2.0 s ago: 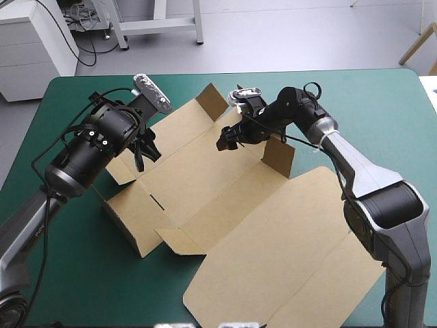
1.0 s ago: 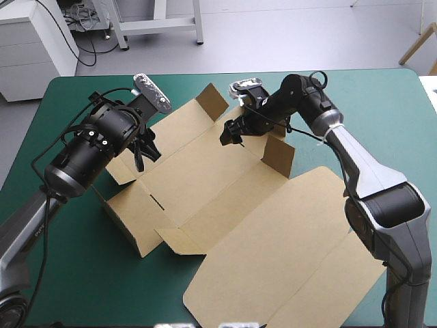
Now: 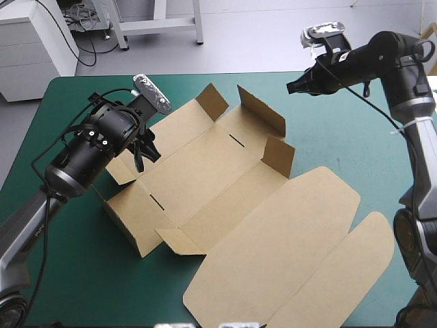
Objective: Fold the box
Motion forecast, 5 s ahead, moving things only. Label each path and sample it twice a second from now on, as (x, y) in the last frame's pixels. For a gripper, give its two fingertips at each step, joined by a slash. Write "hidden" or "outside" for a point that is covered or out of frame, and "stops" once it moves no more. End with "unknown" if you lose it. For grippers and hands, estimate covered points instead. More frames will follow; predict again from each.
brown cardboard box: (249, 217) (249, 217) (249, 217) (249, 217) (249, 217) (249, 217) (248, 217) (250, 215) (248, 212) (239, 209) (230, 207)
left gripper: (158, 159)/(154, 139) (158, 159)/(154, 139) (158, 159)/(154, 139) (158, 159)/(154, 139) (158, 159)/(154, 139) (158, 159)/(154, 139) (158, 159)/(154, 139) (158, 159)/(153, 138) (149, 164)/(142, 144) (129, 180)/(117, 160) (108, 195)/(92, 176)
right gripper: (289, 89)/(311, 92) (304, 92)/(331, 93) (293, 105)/(312, 108) (281, 122)/(294, 124) (271, 140)/(282, 138) (267, 148)/(277, 148) (263, 149)/(273, 156) (265, 151)/(276, 154) (262, 150)/(269, 150) (251, 148)/(255, 145) (241, 147)/(241, 141)

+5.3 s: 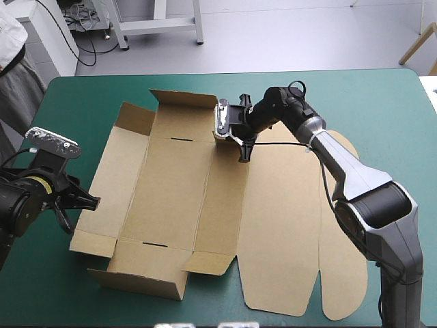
brown cardboard box: (225, 206) (225, 209) (226, 213) stops
left gripper: (97, 204)/(79, 185) (97, 202)/(78, 183) (96, 201)/(77, 181) (96, 200)/(76, 179) (96, 199)/(76, 178) (100, 200)/(81, 181) (107, 186)/(95, 170) (92, 175)/(81, 164) (80, 177)/(70, 173) (86, 187)/(74, 189) (102, 202)/(85, 210)
right gripper: (235, 146)/(234, 139) (234, 148)/(228, 141) (232, 151)/(223, 142) (231, 153)/(219, 144) (236, 130)/(249, 131) (309, 107)/(328, 112) (358, 134)/(380, 143) (378, 185)/(400, 180) (384, 206)/(405, 192) (385, 208)/(406, 192) (385, 206)/(406, 188)

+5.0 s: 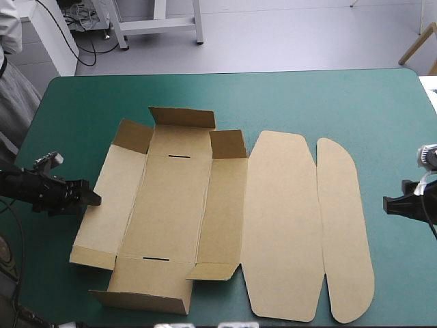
brown cardboard box: (227, 216) (227, 216) (227, 216) (230, 216) (244, 210) (244, 215) (242, 222) (236, 231) (236, 236) stops
left gripper: (100, 201)/(83, 209) (119, 214)/(102, 217) (121, 217)/(110, 219) (121, 216)/(115, 217) (141, 180)/(135, 180) (160, 160)/(157, 156) (179, 146)/(178, 138) (190, 155)/(190, 147) (189, 163)/(189, 155) stops
right gripper: (385, 206)/(406, 188) (385, 206)/(406, 188) (385, 206)/(406, 188) (385, 205)/(406, 188) (385, 204)/(409, 187) (385, 204)/(414, 187) (385, 204)/(418, 187) (382, 203)/(415, 185) (370, 187)/(386, 158) (373, 137)/(374, 116) (344, 93)/(356, 105)

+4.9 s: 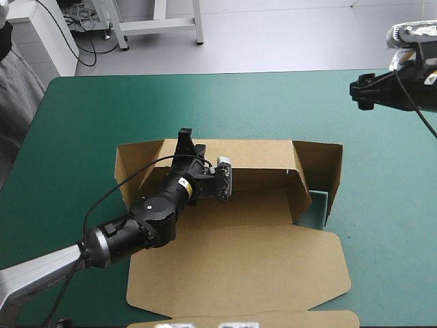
brown cardboard box: (236, 236) (236, 236) (236, 236) (236, 236) (234, 237) (231, 238) (229, 240) (227, 241) (226, 242) (224, 242) (221, 242)
left gripper: (188, 164)/(188, 156) (188, 164)/(188, 156) (188, 164)/(188, 156) (188, 164)/(188, 156) (189, 164)/(189, 156) (189, 164)/(189, 156) (189, 164)/(189, 156) (189, 164)/(189, 156) (189, 164)/(189, 156) (189, 168)/(189, 154) (193, 187)/(195, 152)
right gripper: (352, 91)/(363, 106) (322, 99)/(335, 104) (312, 115)/(324, 115) (314, 132)/(326, 132) (312, 148)/(322, 149) (307, 163)/(313, 165) (302, 179)/(305, 182) (292, 195)/(295, 199) (277, 204)/(278, 204) (279, 205)/(276, 187) (279, 201)/(283, 181)

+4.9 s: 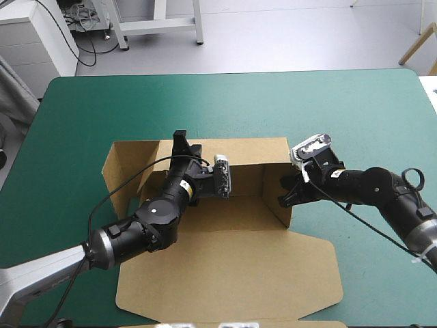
brown cardboard box: (221, 242) (232, 242) (246, 239) (247, 239) (248, 238) (248, 238) (250, 231) (253, 226) stops
left gripper: (190, 180)/(190, 150) (211, 202)/(212, 154) (227, 202)/(218, 148) (217, 190)/(195, 132) (165, 150)/(148, 110) (96, 131)/(72, 106) (96, 164)/(72, 142) (94, 168)/(68, 147) (89, 165)/(61, 145) stops
right gripper: (279, 202)/(282, 182) (282, 195)/(289, 181) (287, 188)/(297, 182) (288, 188)/(298, 182) (289, 187)/(298, 182) (289, 187)/(298, 182) (294, 172)/(304, 169) (278, 151)/(293, 151) (262, 135)/(282, 138) (275, 121)/(289, 128) (279, 116)/(292, 124)

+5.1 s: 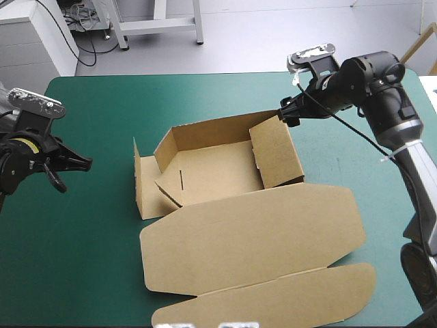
brown cardboard box: (253, 225) (253, 225) (258, 221) (265, 217) (271, 212) (288, 194) (290, 194) (290, 199) (280, 191) (279, 179) (267, 171)
left gripper: (89, 165)/(61, 144) (89, 165)/(61, 144) (87, 165)/(59, 145) (84, 165)/(55, 145) (81, 165)/(52, 146) (68, 163)/(38, 147) (93, 174)/(88, 167) (112, 168)/(109, 166) (150, 172)/(148, 168) (162, 156)/(160, 152) (165, 146)/(164, 142)
right gripper: (279, 115)/(292, 124) (264, 135)/(274, 145) (268, 134)/(279, 143) (275, 130)/(290, 136) (283, 125)/(301, 130) (319, 106)/(334, 107) (325, 107)/(338, 107) (323, 113)/(336, 113) (320, 108)/(334, 108) (317, 101)/(331, 102) (290, 98)/(307, 98)

